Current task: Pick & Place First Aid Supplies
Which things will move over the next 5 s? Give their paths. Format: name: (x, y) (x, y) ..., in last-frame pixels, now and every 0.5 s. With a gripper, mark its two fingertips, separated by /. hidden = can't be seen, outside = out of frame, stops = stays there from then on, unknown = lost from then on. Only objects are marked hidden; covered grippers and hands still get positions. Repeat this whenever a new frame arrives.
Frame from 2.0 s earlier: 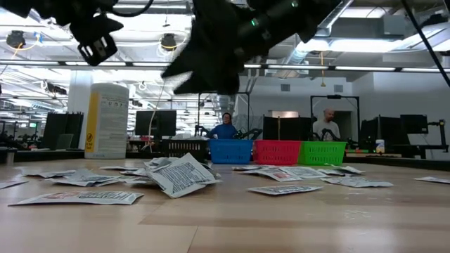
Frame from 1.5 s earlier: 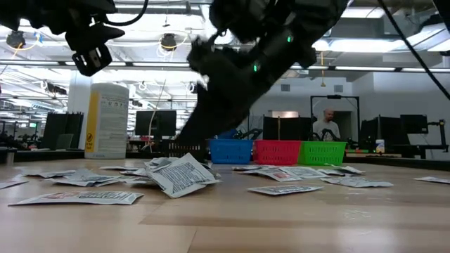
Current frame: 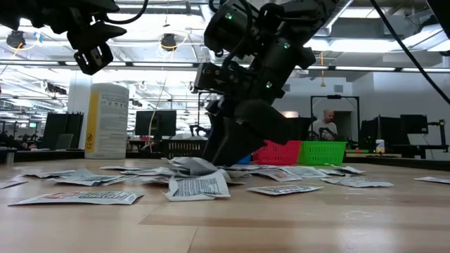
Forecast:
pile of white packets: (197, 171) (205, 171) (212, 171) (221, 171) (226, 171) (227, 171) (231, 172) stops
robot's right gripper: (214, 178)/(206, 168) (221, 180)/(217, 175) (233, 185)/(230, 182) (230, 175)/(226, 171) (236, 176)/(230, 172) (237, 175)/(232, 172) (229, 174)/(216, 166) (243, 187)/(233, 184) (234, 184)/(232, 183) (233, 186)/(227, 180) (223, 187)/(218, 184)

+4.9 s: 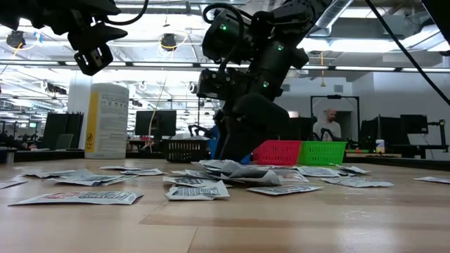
plain white wrapped bandage: (194, 173) (184, 172) (200, 141) (207, 121) (185, 158) (177, 169) (177, 169) (177, 169) (177, 169) (175, 169) (174, 170)
small white sachet: hidden (206, 171) (219, 135) (223, 114) (202, 155) (195, 168) stops
robot's left gripper: (126, 35)/(119, 16) (123, 33)/(115, 13) (123, 34)/(116, 15) (124, 44)/(117, 25) (124, 44)/(118, 25) (123, 43)/(116, 24) (124, 41)/(117, 21) stops
robot's right gripper: (220, 179)/(216, 174) (222, 208)/(222, 208) (217, 127)/(217, 127) (218, 102)/(218, 102) (211, 106)/(211, 106) (194, 98)/(195, 99) (159, 130)/(162, 130) (170, 173)/(174, 169) (173, 175)/(174, 174) (168, 172)/(168, 172) (166, 157)/(169, 157)

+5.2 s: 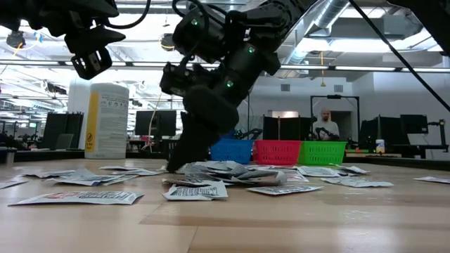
plain white wrapped bandage: (174, 170) (169, 171) (161, 164) (152, 157) (142, 124) (145, 87) (145, 58) (138, 30) (132, 33) (136, 38) (132, 33)
robot's left gripper: (124, 39)/(117, 18) (124, 39)/(117, 19) (124, 39)/(117, 19) (124, 39)/(117, 19) (124, 39)/(117, 19) (124, 51)/(116, 35) (131, 55)/(123, 43) (136, 54)/(127, 47) (133, 52)/(129, 49) (131, 50)/(130, 50) (127, 50)/(126, 49)
robot's right gripper: (168, 168)/(170, 166) (172, 196)/(173, 192) (172, 195)/(172, 195) (154, 171)/(154, 171) (133, 110)/(133, 110) (142, 83)/(142, 83) (143, 14)/(143, 14) (141, 7)/(141, 7) (134, 8)/(134, 8) (146, 26)/(148, 38) (182, 49)/(187, 65)

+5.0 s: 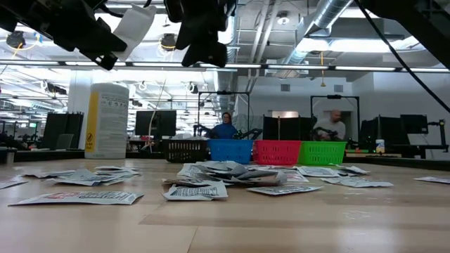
plain white wrapped bandage: (132, 32) (150, 52) (173, 83) (193, 115) (196, 130) (194, 133) (192, 135) (190, 136) (190, 137) (190, 137) hidden
robot's left gripper: (127, 50)/(126, 49) (147, 66)/(147, 66) (169, 88)/(169, 88) (191, 122)/(191, 122) (191, 128)/(192, 127) (189, 122)/(195, 116) (181, 77)/(184, 68) (158, 68)/(157, 57) (143, 59)/(137, 44) (113, 41)/(101, 22) (106, 38)/(92, 19)
robot's right gripper: (182, 49)/(187, 64) (198, 31)/(204, 44) outside/(241, 3) outside outside outside (256, 32)/(256, 38) (228, 57)/(232, 65) (184, 60)/(191, 71) (168, 48)/(175, 61) (119, 113)/(131, 122)

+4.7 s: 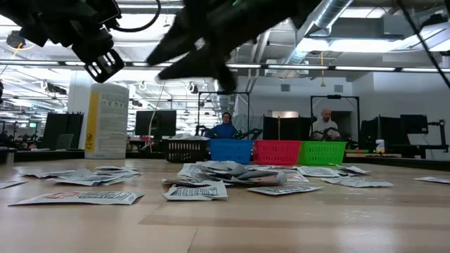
green-striped wrapped bandage: (97, 181) (97, 181) (97, 181) (97, 181) (86, 177) (91, 171) (132, 150) (158, 112) (151, 95) (152, 96) (154, 97)
robot's left gripper: (108, 39)/(95, 19) (107, 40)/(93, 20) (106, 41)/(93, 22) (106, 41)/(92, 22) (106, 41)/(92, 22) (106, 41)/(92, 22) (106, 46)/(93, 27) (107, 59)/(94, 40) (115, 76)/(96, 61) (147, 96)/(121, 80) (152, 98)/(124, 82)
robot's right gripper: (149, 63)/(158, 76) (118, 126)/(131, 134) (121, 159)/(134, 166) (128, 186)/(142, 189) (125, 184)/(132, 186) (135, 178)/(136, 178) (169, 128)/(169, 128) (152, 67)/(152, 67) (150, 58)/(150, 58) stops

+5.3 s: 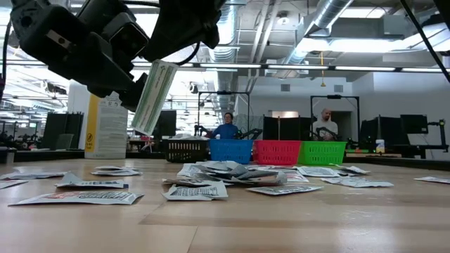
green-striped wrapped bandage: (155, 98) (153, 97) (152, 95) (154, 97) (174, 103) (194, 67) (197, 80) (195, 106) (194, 132) (194, 138) (194, 138)
robot's left gripper: (157, 104)/(131, 87) (154, 97)/(143, 90) (150, 93)/(149, 93) (151, 94)/(151, 94) (175, 103)/(175, 102) (193, 62)/(193, 62) (202, 85)/(202, 85) (199, 115)/(199, 115) (195, 122)/(198, 117) (195, 101)/(199, 90) (190, 47)/(188, 35)
robot's right gripper: (151, 60)/(151, 60) (151, 59)/(151, 59) (151, 59)/(151, 59) (168, 68)/(173, 72) (245, 22)/(247, 26) (301, 38)/(305, 39) (309, 92)/(314, 92) (308, 110)/(313, 108) (307, 109)/(311, 108) (305, 108)/(309, 107) (282, 107)/(286, 110)

